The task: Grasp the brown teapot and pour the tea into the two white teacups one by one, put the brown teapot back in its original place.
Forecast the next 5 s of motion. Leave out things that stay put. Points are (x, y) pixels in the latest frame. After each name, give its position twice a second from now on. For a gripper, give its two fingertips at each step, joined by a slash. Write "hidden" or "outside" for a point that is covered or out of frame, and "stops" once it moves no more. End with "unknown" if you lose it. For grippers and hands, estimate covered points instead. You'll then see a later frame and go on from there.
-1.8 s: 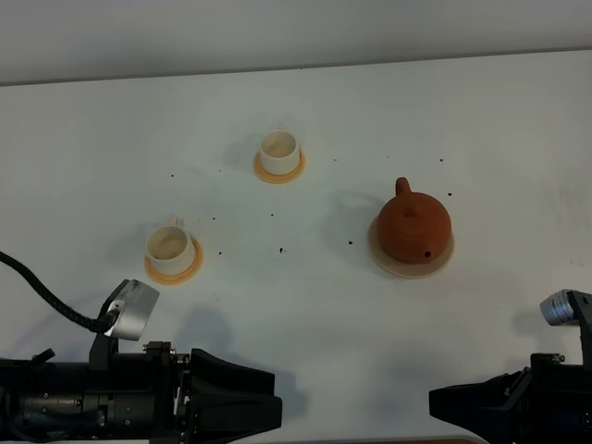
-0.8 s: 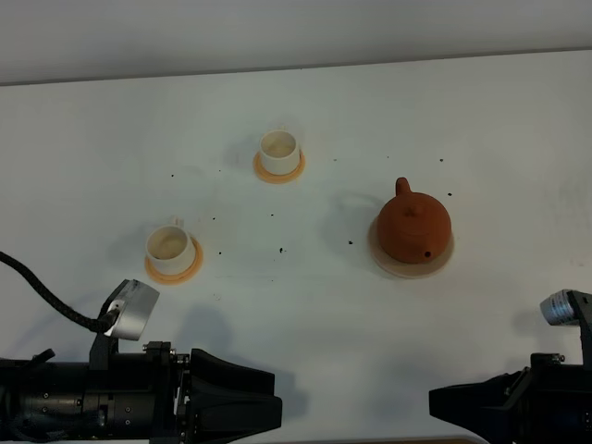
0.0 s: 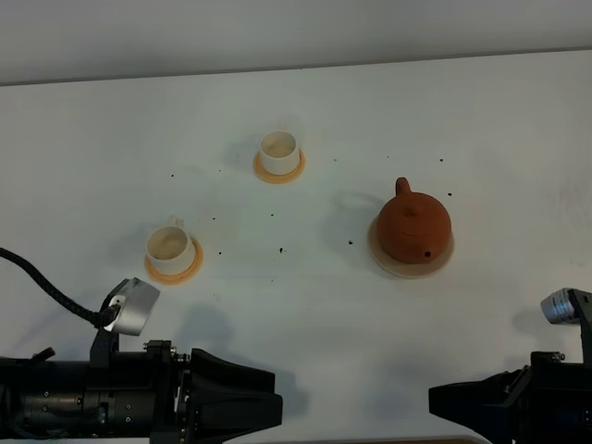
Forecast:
left gripper: (281, 411)/(274, 384) (295, 328)/(286, 314) (253, 302)/(256, 294) (98, 289)/(101, 282) (4, 323)/(1, 317) outside outside (9, 432)/(5, 427) outside outside outside
right gripper: (429, 402)/(430, 396) (427, 329)/(428, 323) (426, 260)/(426, 253) (439, 235)/(440, 228) (479, 248)/(473, 232) (496, 234)/(500, 220) (496, 232)/(501, 218) (497, 230)/(502, 215) (497, 229)/(502, 215) (492, 218)/(498, 201) (468, 175)/(481, 159)

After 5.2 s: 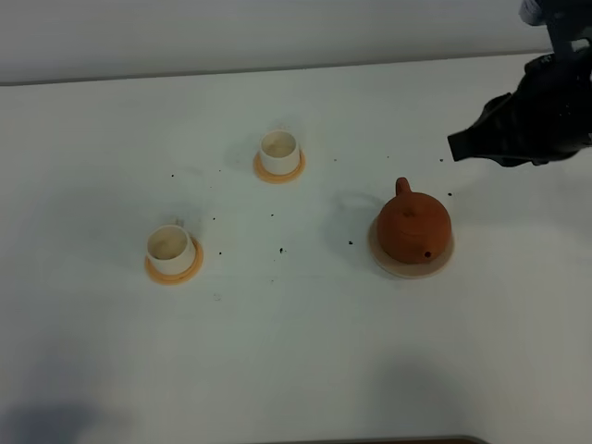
right gripper: (452, 150)/(471, 136) (418, 141)/(442, 135) (406, 150)/(434, 144) (399, 162)/(431, 155) (392, 174)/(427, 166) (386, 185)/(420, 178) (369, 198)/(402, 189) (350, 210)/(382, 200) (335, 223)/(365, 211) (332, 237)/(361, 223) (328, 251)/(357, 236)

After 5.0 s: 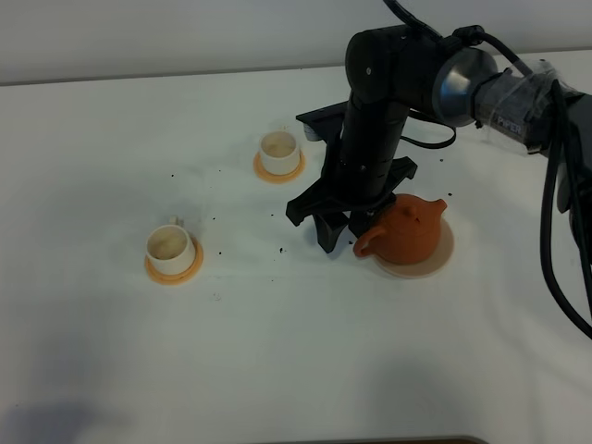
right gripper: (328, 251)/(357, 236) (332, 266)/(361, 251) (336, 282)/(364, 266) (335, 283)/(364, 268) (340, 290)/(368, 273) (346, 296)/(374, 277) (362, 298)/(390, 278) (372, 298)/(402, 279) (368, 281)/(403, 267) (386, 269)/(423, 259) (404, 256)/(442, 251)

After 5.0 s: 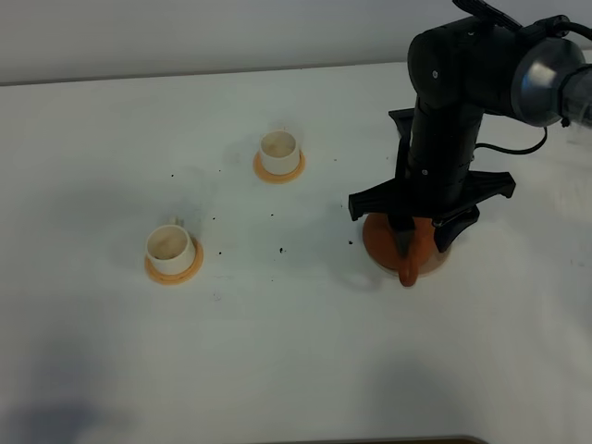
right gripper: (404, 256)/(442, 251) (405, 265)/(436, 259) (405, 267)/(435, 261) (403, 268)/(432, 262) (403, 268)/(428, 262) (402, 267)/(425, 263) (408, 265)/(422, 262) (410, 264)/(424, 261) (411, 258)/(425, 255) (413, 253)/(427, 251) (410, 254)/(428, 251)

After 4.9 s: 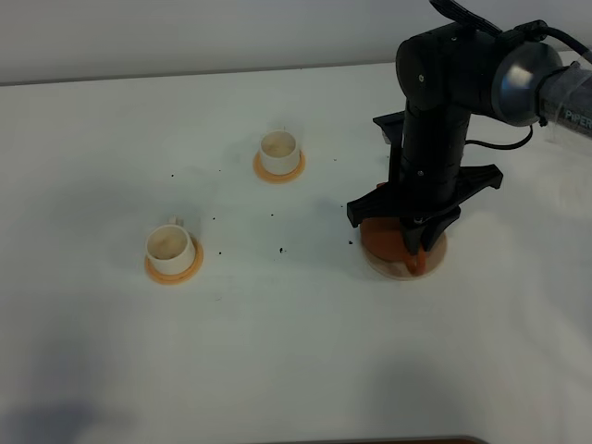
brown clay teapot: (398, 228) (400, 232) (400, 232) (400, 232) (400, 232) (400, 232) (400, 232) (401, 228) (401, 217) (373, 171) (343, 146)
right gripper: (413, 253)/(427, 251) (403, 256)/(431, 251) (405, 262)/(432, 255) (408, 265)/(433, 256) (413, 265)/(436, 256) (416, 270)/(436, 262) (420, 269)/(434, 264) (422, 263)/(436, 258) (423, 252)/(437, 246) (399, 202)/(411, 196) (370, 172)/(380, 165)

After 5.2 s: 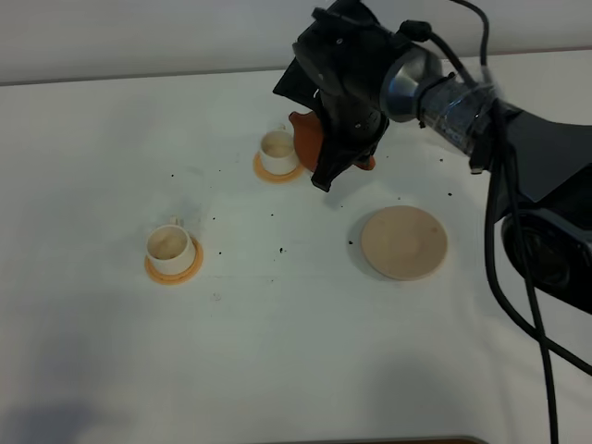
brown clay teapot: (330, 142) (340, 141) (333, 136) (333, 135) (331, 131) (329, 126) (327, 120) (325, 112) (321, 106) (319, 101) (318, 95)
right gripper: (358, 165)/(366, 157) (371, 157)/(378, 149) (366, 148)/(371, 139) (364, 141)/(369, 133) (360, 130)/(365, 121) (356, 118)/(360, 110) (353, 107)/(356, 99) (349, 95)/(353, 87) (344, 86)/(348, 79) (341, 79)/(345, 71) (339, 70)/(343, 63)

